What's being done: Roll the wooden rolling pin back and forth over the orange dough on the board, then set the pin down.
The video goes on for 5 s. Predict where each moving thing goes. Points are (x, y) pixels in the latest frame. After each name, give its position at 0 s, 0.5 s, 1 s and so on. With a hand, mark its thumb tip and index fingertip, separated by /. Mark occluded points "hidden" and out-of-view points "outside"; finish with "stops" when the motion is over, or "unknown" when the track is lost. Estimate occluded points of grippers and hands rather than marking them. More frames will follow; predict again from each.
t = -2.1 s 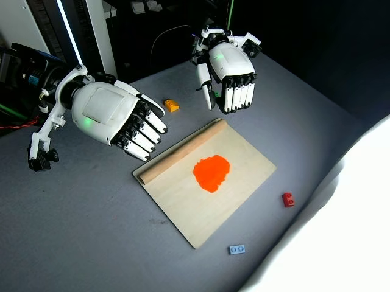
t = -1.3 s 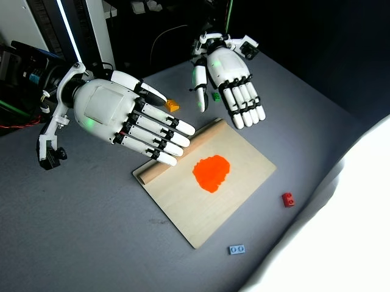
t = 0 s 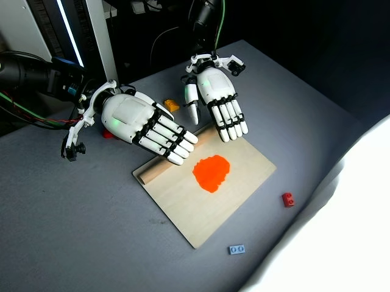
wooden rolling pin: (183, 151) (183, 151) (183, 151) (183, 151) (183, 151) (184, 152) (186, 154) (188, 156) (190, 159) (192, 162) (195, 164)
left robot hand: (174, 120)/(197, 141) (177, 127)/(199, 148) (174, 130)/(193, 152) (173, 132)/(193, 155) (174, 134)/(193, 157) (178, 138)/(197, 163) (182, 143)/(201, 168) (185, 148)/(205, 172) (189, 151)/(209, 177) (192, 154)/(212, 180) (195, 156)/(215, 183)
right robot hand: (196, 123)/(226, 141) (193, 126)/(222, 144) (191, 128)/(221, 145) (192, 130)/(221, 147) (191, 131)/(221, 149) (191, 134)/(221, 152) (194, 137)/(225, 154) (198, 140)/(229, 157) (200, 143)/(232, 160) (202, 147)/(235, 164) (203, 150)/(237, 167)

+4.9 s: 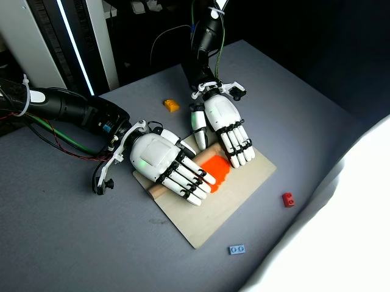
wooden rolling pin: (194, 164) (196, 166) (199, 170) (202, 173) (204, 175) (206, 177) (208, 179) (210, 181) (212, 183) (214, 185) (216, 188)
left robot hand: (195, 156)/(214, 182) (197, 157)/(218, 184) (200, 160)/(221, 188) (202, 163)/(223, 191) (204, 165)/(225, 194) (207, 166)/(228, 197) (209, 169)/(229, 201) (211, 171)/(231, 204) (212, 174)/(232, 208) (213, 178)/(233, 212) (214, 182)/(235, 216)
right robot hand: (203, 149)/(236, 167) (205, 152)/(238, 170) (206, 154)/(240, 173) (207, 157)/(243, 176) (207, 160)/(246, 178) (209, 162)/(248, 180) (210, 165)/(250, 182) (212, 167)/(252, 185) (213, 170)/(254, 188) (215, 173)/(256, 190) (218, 175)/(258, 192)

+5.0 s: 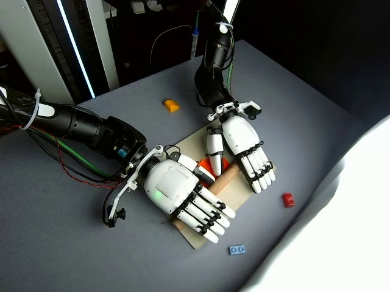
wooden rolling pin: (216, 188) (218, 190) (219, 192) (221, 195) (220, 197) (220, 198) (221, 198) (219, 197) (215, 194) (212, 192) (211, 190)
left robot hand: (214, 182)/(235, 216) (215, 184)/(235, 219) (216, 187)/(236, 222) (217, 189)/(236, 225) (215, 193)/(236, 229) (214, 193)/(235, 229) (214, 190)/(236, 226) (212, 188)/(233, 223) (210, 184)/(227, 218) (207, 181)/(224, 215) (205, 178)/(222, 212)
right robot hand: (218, 175)/(258, 192) (220, 177)/(261, 194) (221, 178)/(263, 195) (223, 180)/(265, 197) (223, 183)/(266, 200) (223, 184)/(265, 202) (224, 184)/(264, 201) (222, 181)/(261, 199) (217, 178)/(255, 198) (213, 173)/(250, 195) (209, 166)/(245, 189)

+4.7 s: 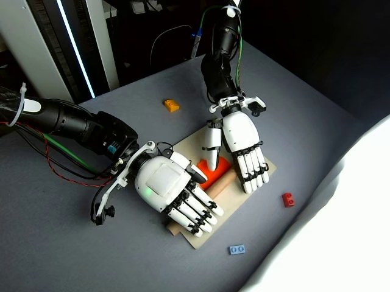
wooden rolling pin: (211, 192) (210, 189) (207, 185) (203, 182) (199, 178) (195, 173) (190, 169) (180, 159) stops
left robot hand: (206, 181)/(222, 214) (204, 177)/(221, 210) (201, 172)/(217, 205) (197, 168)/(213, 200) (193, 163)/(210, 194) (190, 158)/(207, 188) (186, 153)/(203, 183) (185, 151)/(202, 181) (185, 151)/(202, 181) (186, 151)/(205, 181) (188, 150)/(206, 181)
right robot hand: (212, 170)/(249, 193) (207, 164)/(243, 187) (206, 158)/(241, 181) (204, 154)/(239, 176) (201, 149)/(235, 172) (199, 144)/(232, 168) (197, 138)/(230, 162) (195, 135)/(227, 158) (191, 134)/(224, 155) (192, 136)/(225, 157) (191, 139)/(226, 162)

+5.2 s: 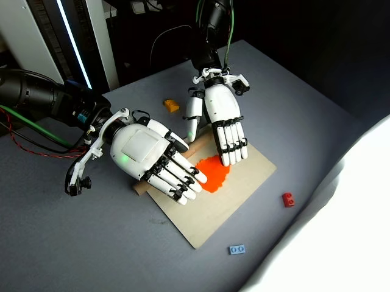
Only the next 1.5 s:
wooden rolling pin: (179, 158) (183, 162) (187, 165) (188, 165)
left robot hand: (188, 149)/(206, 181) (185, 142)/(202, 178) (178, 139)/(190, 174) (170, 142)/(177, 171)
right robot hand: (191, 141)/(226, 165) (193, 129)/(227, 161) (193, 120)/(222, 150) (191, 117)/(213, 139)

